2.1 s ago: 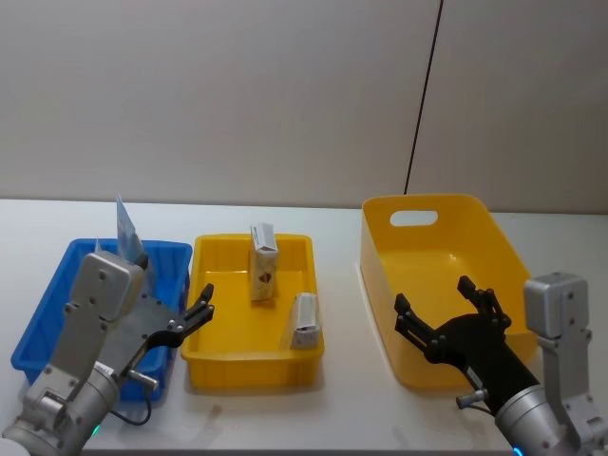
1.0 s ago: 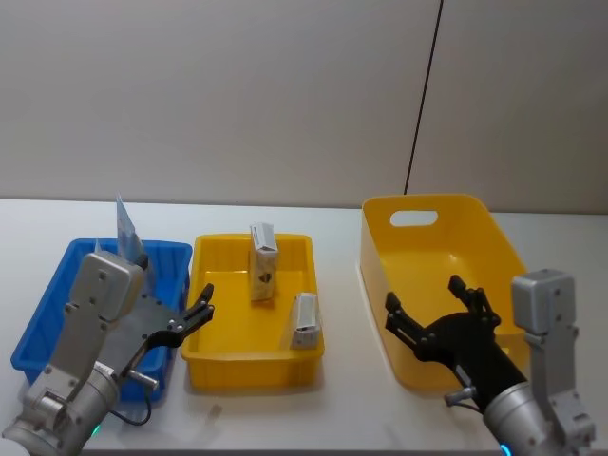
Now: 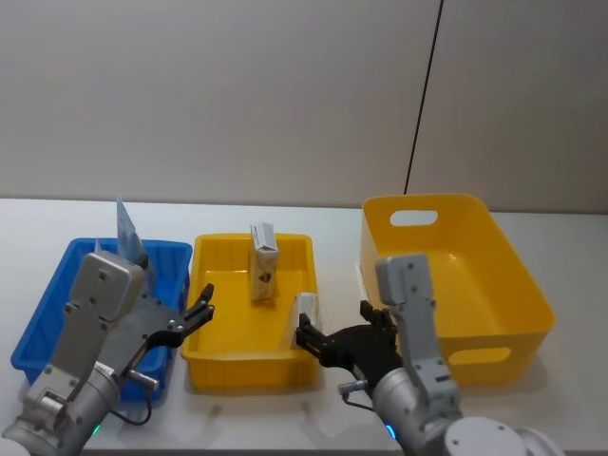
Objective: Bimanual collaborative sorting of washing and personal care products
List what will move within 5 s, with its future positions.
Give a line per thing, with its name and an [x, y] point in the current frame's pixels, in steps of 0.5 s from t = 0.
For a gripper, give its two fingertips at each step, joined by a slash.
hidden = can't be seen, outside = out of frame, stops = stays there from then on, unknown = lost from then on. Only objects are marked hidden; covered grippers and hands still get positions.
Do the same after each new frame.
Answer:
small white carton: [303, 325] [303, 325] [303, 325] [303, 325] [296, 322] [288, 319] [283, 304] [281, 269] [301, 231] [355, 200] [413, 219]
robot's right gripper: [302, 317]/[361, 303] [286, 321]/[344, 311] [271, 318]/[328, 310] [262, 322]/[317, 315] [265, 321]/[311, 316] [276, 319]/[297, 316] [282, 306]/[292, 304] [284, 270]/[287, 270] [302, 221]/[304, 220] [368, 192]/[371, 191] [426, 211]/[429, 211]

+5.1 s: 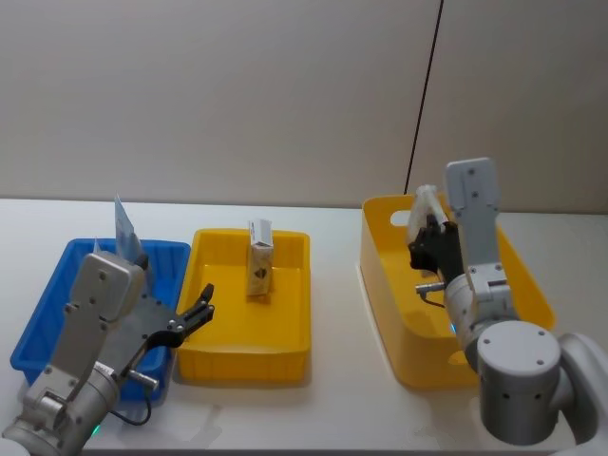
small white carton: [425, 223] [437, 282] [443, 338] stops
robot's left gripper: [147, 259]/[208, 289] [147, 259]/[208, 289] [147, 259]/[208, 289] [147, 259]/[208, 289] [123, 257]/[186, 284] [93, 255]/[158, 275] [73, 276]/[136, 286] [60, 293]/[121, 298] [69, 291]/[128, 296] [89, 291]/[133, 296] [107, 292]/[127, 294]
robot's right gripper: [432, 216]/[437, 215] [430, 235]/[464, 229] [410, 233]/[471, 221] [381, 216]/[444, 201] [368, 209]/[433, 193] [365, 207]/[430, 191] stops

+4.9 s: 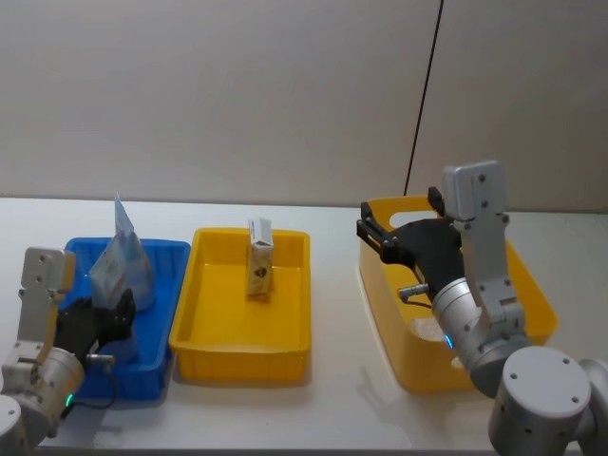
light blue refill pouch: [114, 301] [116, 285] [119, 243] [172, 222] [213, 212] [246, 210] [267, 208] [269, 208] stops
robot's left gripper: [105, 292]/[128, 295] [110, 276]/[128, 278] [117, 234]/[134, 239] [166, 205]/[182, 213] [233, 198]/[249, 207] [262, 197]/[277, 206] [270, 196]/[285, 205] stops
robot's right gripper: [364, 206]/[429, 190] [364, 206]/[429, 190] [364, 206]/[429, 190] [364, 206]/[429, 190] [364, 207]/[428, 190] [346, 221]/[409, 200] [311, 255]/[369, 224] [281, 278]/[335, 240] [265, 275]/[318, 238] [252, 265]/[303, 229] [241, 258]/[289, 226]

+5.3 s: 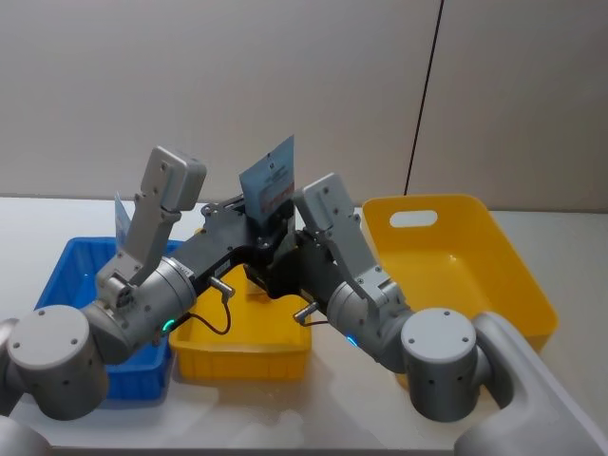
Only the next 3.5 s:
light blue refill pouch: [273, 206] [275, 206] [306, 195] [365, 188] [432, 201] [489, 221] [519, 237] hidden
robot's left gripper: [274, 196]/[289, 205] [266, 189]/[300, 210] [256, 184]/[308, 217] stops
robot's right gripper: [244, 252]/[280, 229] [245, 248]/[278, 228] [270, 233]/[306, 217] [327, 221]/[364, 212] [393, 229]/[431, 226] [461, 255]/[500, 256] [480, 274]/[528, 275] [473, 274]/[534, 276]

